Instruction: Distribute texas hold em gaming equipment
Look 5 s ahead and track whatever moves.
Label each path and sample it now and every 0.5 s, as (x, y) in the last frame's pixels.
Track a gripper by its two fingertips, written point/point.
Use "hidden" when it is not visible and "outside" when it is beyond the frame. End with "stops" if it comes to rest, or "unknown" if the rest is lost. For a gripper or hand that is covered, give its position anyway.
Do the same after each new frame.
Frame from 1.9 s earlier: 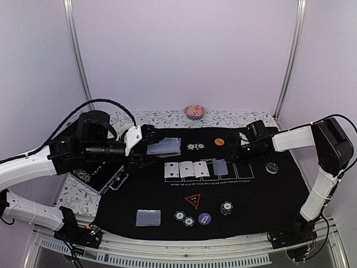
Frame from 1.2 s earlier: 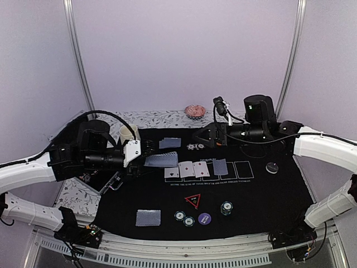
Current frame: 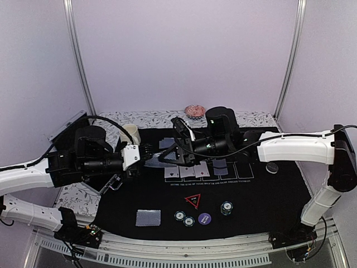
blue-backed playing card: (161, 161) (161, 163) (162, 166) (161, 166) (161, 166) (163, 166) (165, 166) (167, 166) stops
robot's left gripper: (155, 156)/(157, 166) (154, 150)/(159, 177) (158, 156)/(161, 183) (159, 160)/(161, 178) (159, 161)/(161, 177) stops
robot's right gripper: (158, 160)/(162, 161) (159, 161)/(160, 161) (159, 163)/(160, 163) (158, 165)/(159, 165) (158, 164)/(160, 164) (160, 160)/(164, 159) (163, 163)/(171, 162) (169, 158)/(178, 157) (171, 158)/(178, 157) (173, 159)/(178, 159) (174, 161)/(177, 161)

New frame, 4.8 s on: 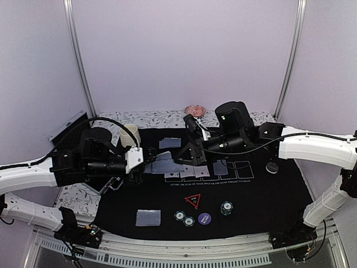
deck of blue-backed cards: (160, 164) (160, 164) (160, 164) (160, 164) (160, 164) (160, 164) (160, 164) (160, 164) (160, 164) (162, 163) (144, 172)
blue-backed playing card: (168, 166) (168, 167) (170, 166) (180, 148) (223, 140) (244, 156) (239, 168) stops
robot's left gripper: (158, 161)/(160, 175) (158, 161)/(160, 175) (158, 161)/(160, 175) (158, 161)/(160, 175) (158, 162)/(160, 176) (159, 162)/(160, 176) (158, 162)/(160, 176) (158, 162)/(160, 176) (159, 162)/(160, 176) (161, 162)/(165, 173) (138, 173)/(146, 179)
robot's right gripper: (174, 160)/(177, 160) (177, 161)/(177, 161) (180, 158)/(180, 158) (186, 144)/(186, 144) (241, 116)/(241, 116) (254, 159)/(254, 159) (246, 169)/(246, 169) (247, 169)/(247, 169) (245, 170)/(247, 173) (249, 153)/(257, 163) (255, 144)/(265, 149)

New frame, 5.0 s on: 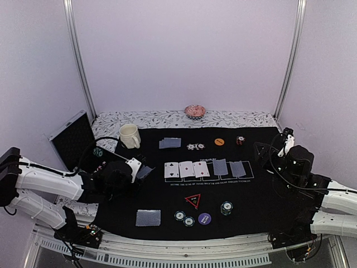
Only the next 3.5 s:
deck of blue-backed cards: (142, 173) (138, 180) stops
robot's left gripper: (136, 175)/(144, 180) (132, 182)/(143, 187) (132, 183)/(150, 190) (128, 172)/(147, 179) (94, 128)/(115, 128) (74, 139)/(94, 136) (74, 143)/(94, 140) (77, 137)/(96, 135)
robot's right gripper: (255, 144)/(266, 149) (256, 142)/(267, 147) (258, 139)/(269, 144) (257, 130)/(276, 135) (287, 115)/(304, 122) (281, 138)/(298, 142) (273, 138)/(290, 137) (272, 138)/(289, 137)

